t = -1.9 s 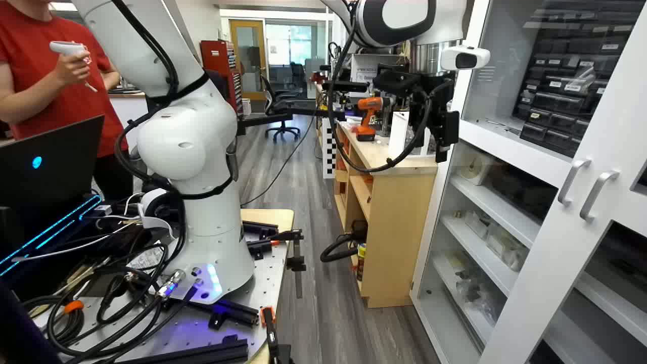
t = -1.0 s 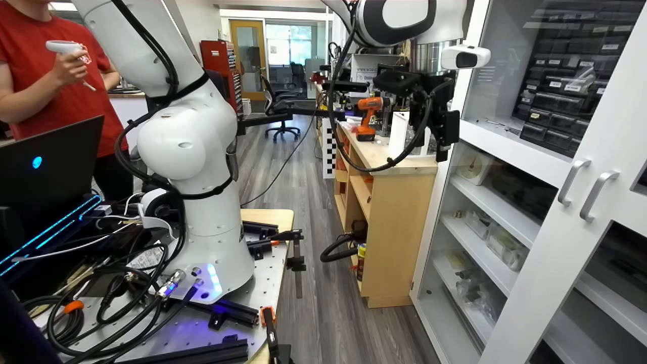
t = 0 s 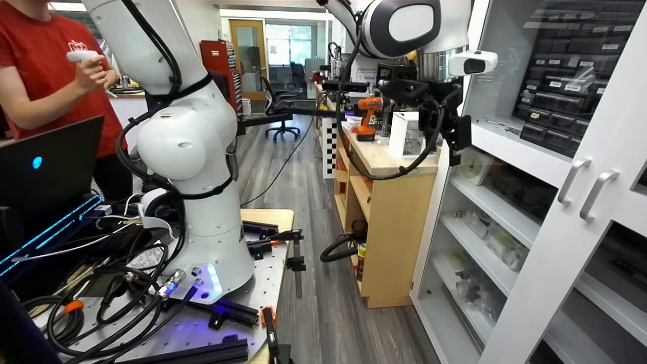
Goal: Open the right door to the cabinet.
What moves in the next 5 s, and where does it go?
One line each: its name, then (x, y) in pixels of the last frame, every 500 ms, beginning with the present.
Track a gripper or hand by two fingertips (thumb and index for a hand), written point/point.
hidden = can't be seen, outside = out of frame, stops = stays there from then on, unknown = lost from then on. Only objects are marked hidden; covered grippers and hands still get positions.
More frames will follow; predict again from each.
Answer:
hand with white controller on the left: (90, 54)/(104, 58) (100, 60)/(113, 63) (101, 59)/(114, 61) (84, 41)/(98, 43) (96, 47)/(111, 49) (105, 53)/(119, 56) (112, 58)/(126, 61) (116, 63)/(129, 66) (115, 61)/(128, 65) (108, 55)/(121, 61) (97, 50)/(111, 56)
gripper: (454, 164)/(432, 151) (483, 166)/(457, 154) (524, 171)/(492, 158) (533, 173)/(500, 160) (532, 175)/(500, 162) (548, 183)/(513, 168) (579, 191)/(540, 175) (608, 198)/(564, 183) (621, 203)/(586, 190) (611, 194)/(598, 190) (607, 193)/(599, 190)

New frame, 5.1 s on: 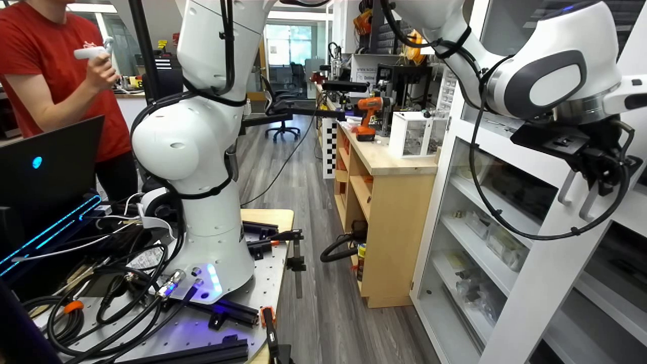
white glass-paned cabinet door: (596, 253) (595, 251) (593, 247) (588, 237) (583, 227) (580, 222) (578, 219) (576, 217) (574, 213) stops
hand with white controller on the left: (96, 50)/(109, 56) (78, 49)/(92, 56) (50, 48)/(67, 53) (31, 45)/(47, 50) (12, 42)/(28, 48) (3, 42)/(17, 48) (0, 43)/(7, 49) (0, 54)/(4, 62) (0, 53)/(4, 59) (0, 49)/(5, 55) (1, 34)/(11, 40)
gripper: (607, 193)/(599, 190) (605, 194)/(597, 191) (598, 195)/(589, 192) (581, 197)/(573, 193) (559, 202)/(550, 198) (547, 206)/(538, 201) (539, 209)/(530, 205) (531, 213)/(522, 209) (542, 229)/(514, 214) (567, 244)/(508, 214) (559, 248)/(502, 217)

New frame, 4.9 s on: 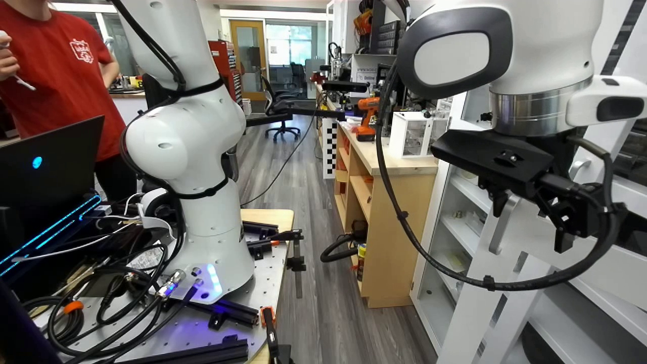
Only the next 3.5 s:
hand with white controller on the left: (1, 35)/(11, 40) (1, 27)/(10, 34) (4, 14)/(17, 22) (0, 14)/(3, 23) outside (1, 1)/(11, 5) (13, 1)/(26, 5) (25, 1)/(40, 5)
gripper: (561, 248)/(504, 218) (566, 216)/(508, 188) (565, 201)/(512, 176) (544, 174)/(502, 156) (497, 148)/(473, 135) (465, 126)/(448, 118) (442, 112)/(426, 105) (435, 112)/(418, 105)

